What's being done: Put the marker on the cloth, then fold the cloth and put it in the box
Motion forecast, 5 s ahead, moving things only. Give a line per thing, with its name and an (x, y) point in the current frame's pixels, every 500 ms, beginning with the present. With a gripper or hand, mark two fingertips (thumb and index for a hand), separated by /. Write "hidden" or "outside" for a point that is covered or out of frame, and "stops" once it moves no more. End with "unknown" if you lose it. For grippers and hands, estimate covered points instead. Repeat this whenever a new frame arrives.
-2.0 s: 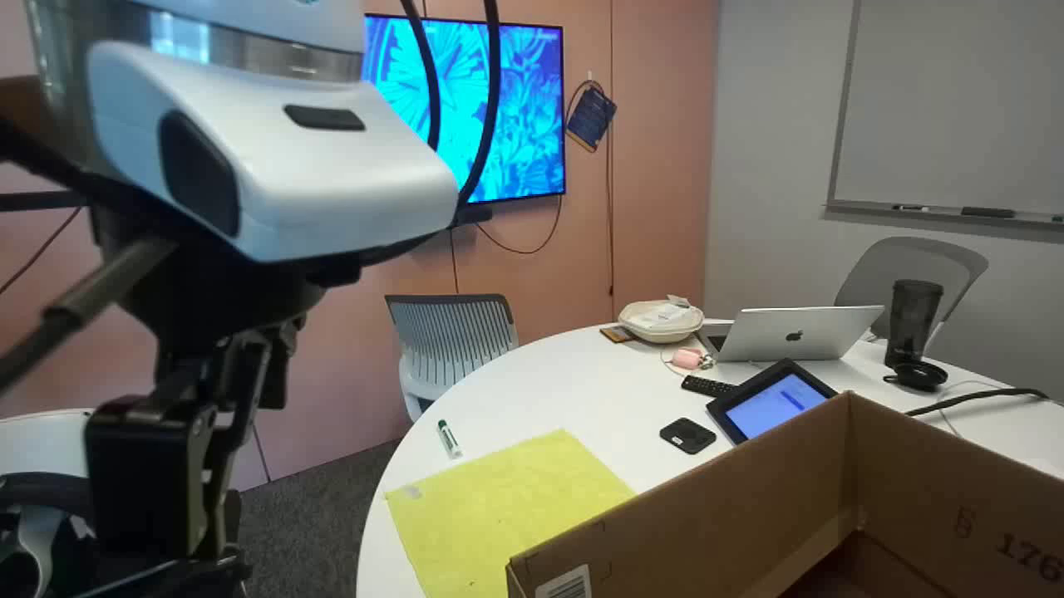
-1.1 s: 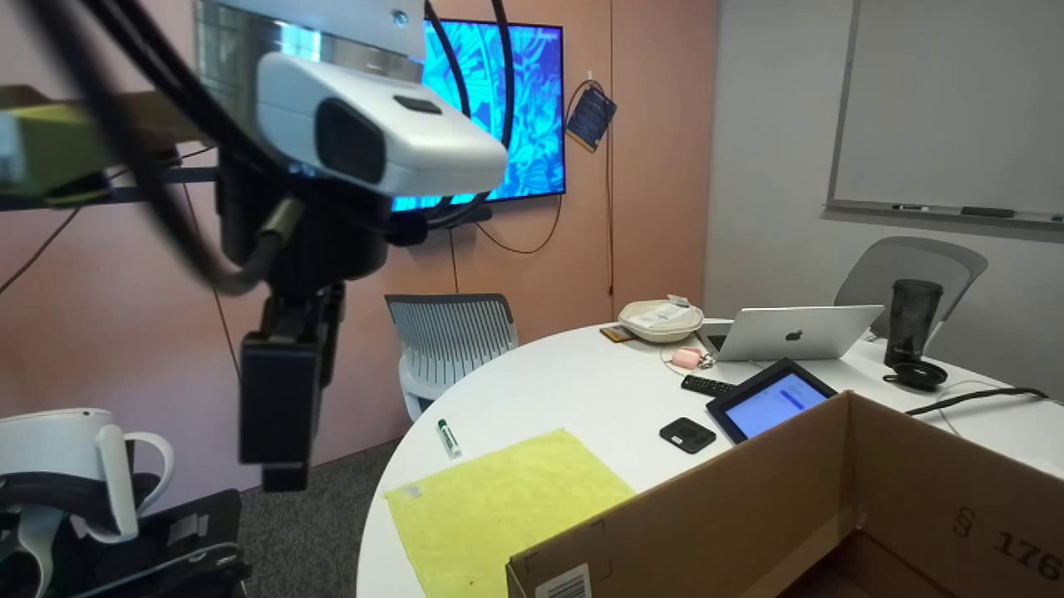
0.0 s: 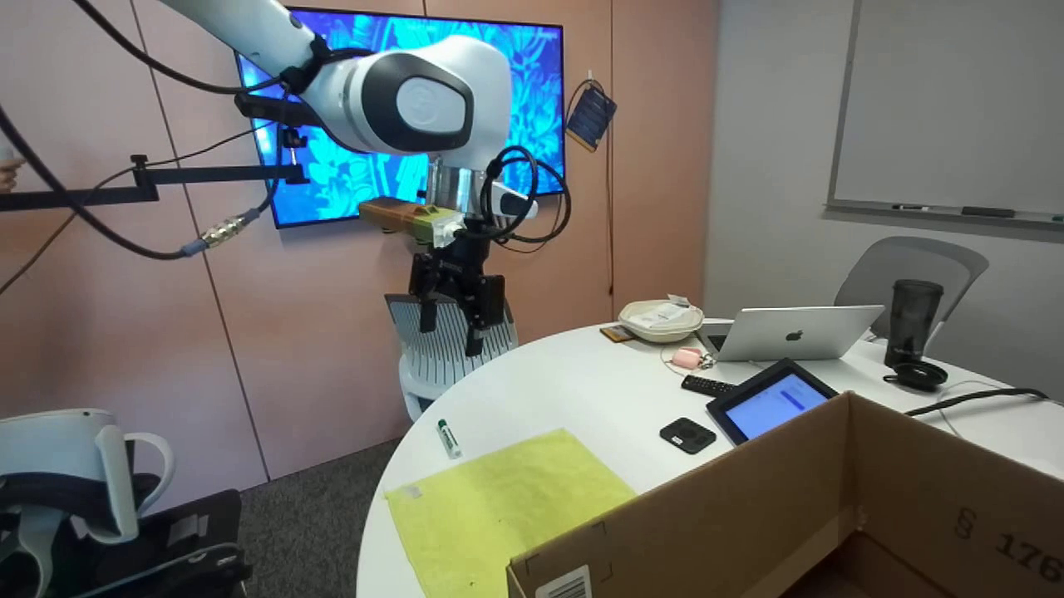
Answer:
human hand on the left: (17, 159)/(22, 164) (35, 211)/(51, 210) (50, 240)/(69, 238) (45, 253)/(64, 254) (33, 260)/(52, 265) (35, 270)/(54, 273) (43, 280)/(61, 279) (46, 286)/(65, 283) (41, 282)/(61, 280) (36, 278)/(57, 276) (20, 267)/(37, 266)
gripper: (474, 355)/(431, 334) (464, 365)/(422, 348) (456, 394)/(415, 380) (450, 411)/(410, 401) (445, 410)/(403, 407) (449, 414)/(407, 415) (456, 430)/(414, 432) (468, 437)/(426, 441) (473, 438)/(433, 443) (469, 439)/(454, 441) (468, 441)/(459, 442)

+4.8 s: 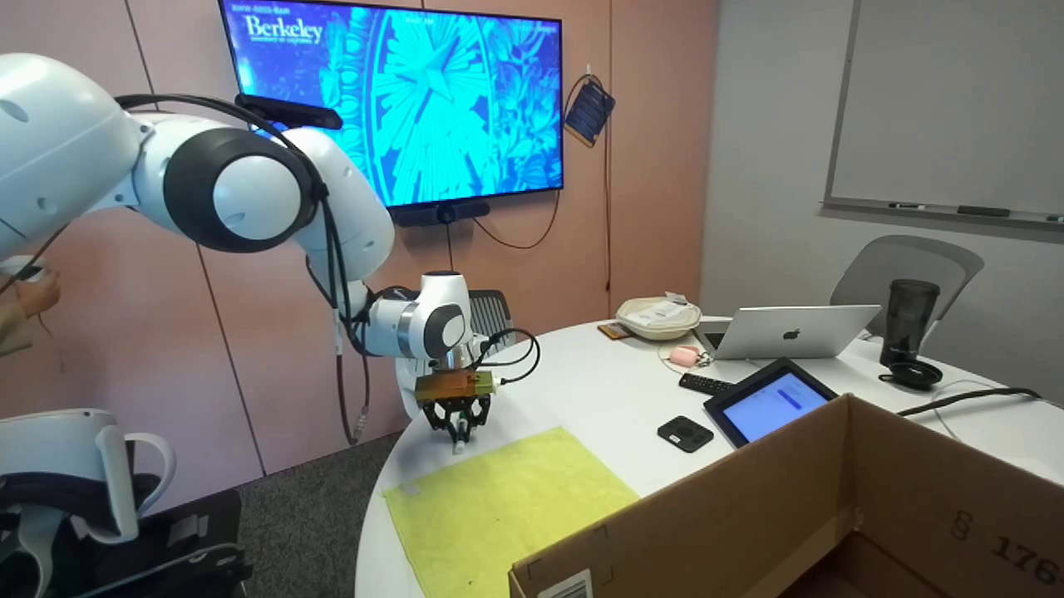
green and white marker: (459, 435) (465, 438) (480, 448) (500, 475) (515, 504) (517, 512) (517, 515) (517, 517) (517, 517) (517, 517) hidden
human hand on the left: (33, 276)/(55, 274) (2, 256)/(13, 254) outside outside outside outside outside outside outside outside outside
gripper: (467, 440)/(458, 441) (471, 443)/(462, 443) (482, 441)/(472, 442) (510, 486)/(499, 487) (521, 512)/(509, 515) (520, 512)/(510, 515) (521, 511)/(508, 516) (539, 502)/(498, 517) (554, 504)/(503, 521) (539, 544)/(480, 559) (513, 583)/(449, 596)

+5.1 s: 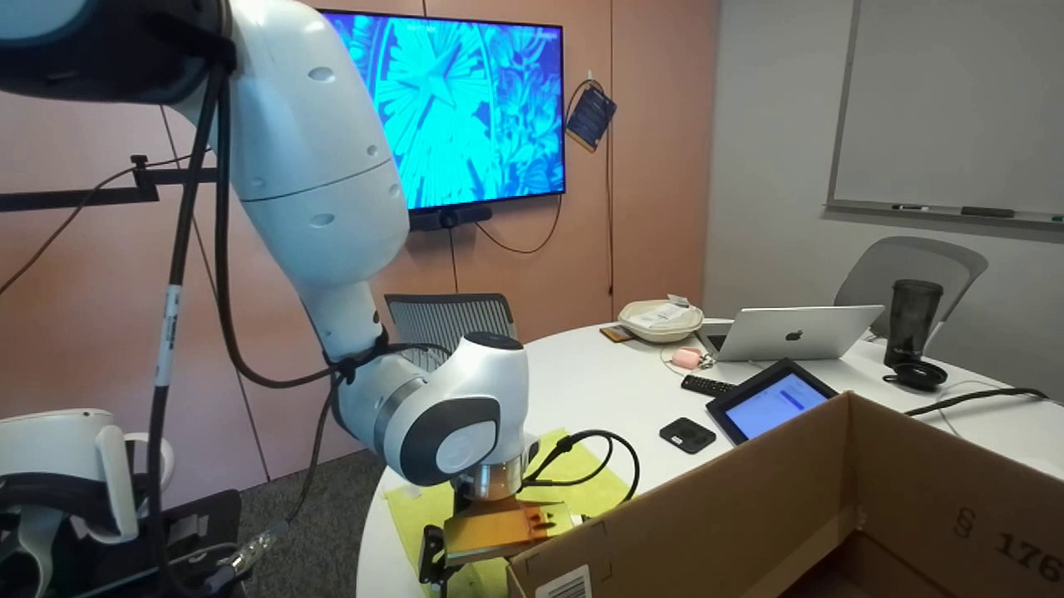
yellow cloth: (509, 517) (509, 517) (508, 518) (507, 520) (506, 522) (505, 523) (505, 523) (507, 522) (512, 518) (523, 510) (537, 503)
gripper: (511, 586)/outside outside outside outside outside outside outside outside (483, 584)/(476, 585) (518, 530)/(512, 529) (571, 479)/(565, 478)

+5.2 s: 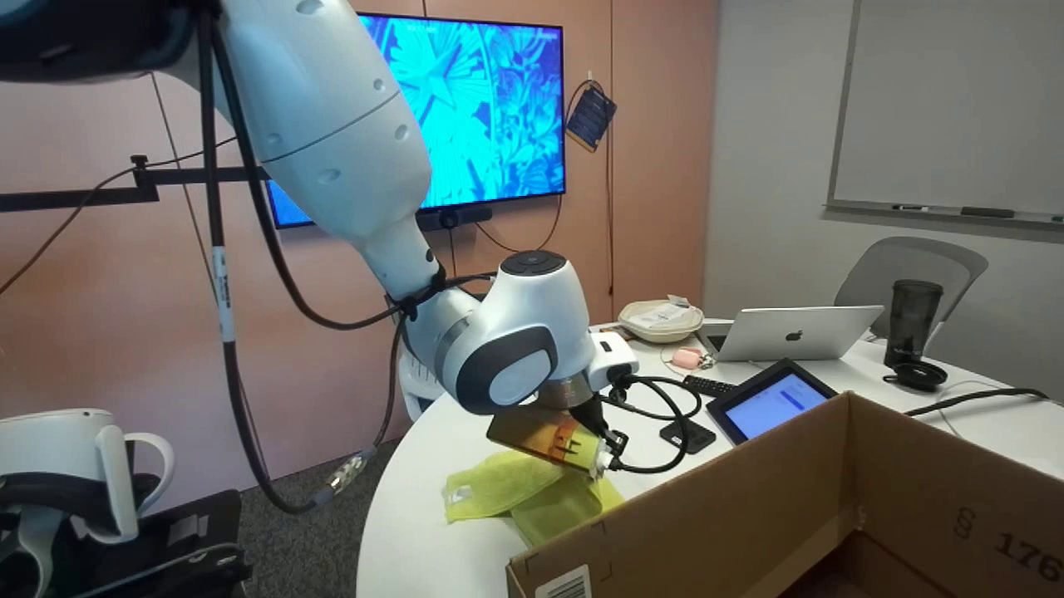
human hand on the right: outside outside outside outside outside (107, 368)/(112, 373) (138, 359)/(142, 366) stops
gripper: (593, 473)/(588, 471) (612, 498)/(607, 496) (619, 516)/(599, 504) (627, 523)/(583, 493) (570, 524)/(538, 484) (495, 491)/(490, 448) (469, 475)/(475, 434) (448, 475)/(462, 438) (445, 494)/(465, 457) (440, 506)/(463, 469) (448, 515)/(472, 477)

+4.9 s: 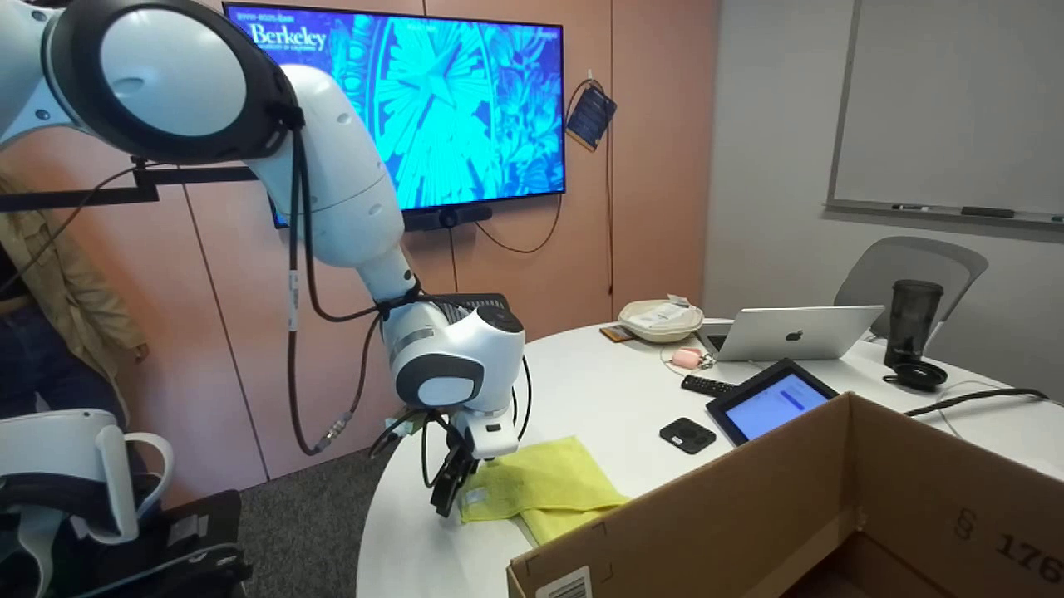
yellow cloth: (547, 502) (547, 502) (550, 502) (553, 502) (558, 502) (567, 502) stops
human hand on the left: outside outside outside outside outside (12, 229)/(32, 239) (27, 233)/(48, 243) (50, 240)/(72, 248) (62, 247)/(85, 257) (45, 258)/(68, 272) (34, 272)/(55, 288)
gripper: (444, 513)/(468, 476) (455, 518)/(478, 483) (464, 510)/(473, 496) (469, 506)/(475, 499) (481, 502)/(482, 501) (496, 491)/(497, 489) (526, 445)/(526, 443) (533, 434)/(533, 431) (541, 435)/(541, 416) (526, 420)/(523, 393) (503, 446)/(500, 420)

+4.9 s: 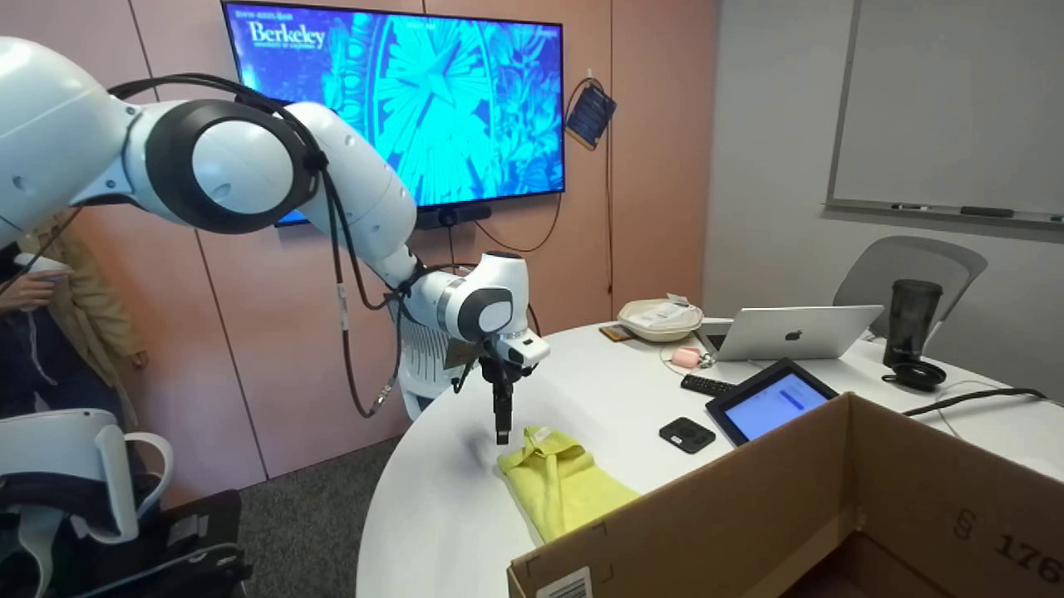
human hand on the left: (33, 269)/(55, 286) (37, 284)/(59, 296) (41, 279)/(62, 294) (46, 292)/(70, 303) (42, 292)/(65, 302) (29, 283)/(50, 292) outside outside outside outside outside
gripper: (504, 442)/(502, 416) (499, 466)/(498, 440) (505, 474)/(505, 447) (514, 471)/(513, 444) (516, 476)/(516, 450) (520, 467)/(520, 457) (521, 457)/(521, 455) (531, 428)/(531, 425) (530, 435)/(531, 431) (530, 460)/(531, 456) (553, 504)/(556, 500)

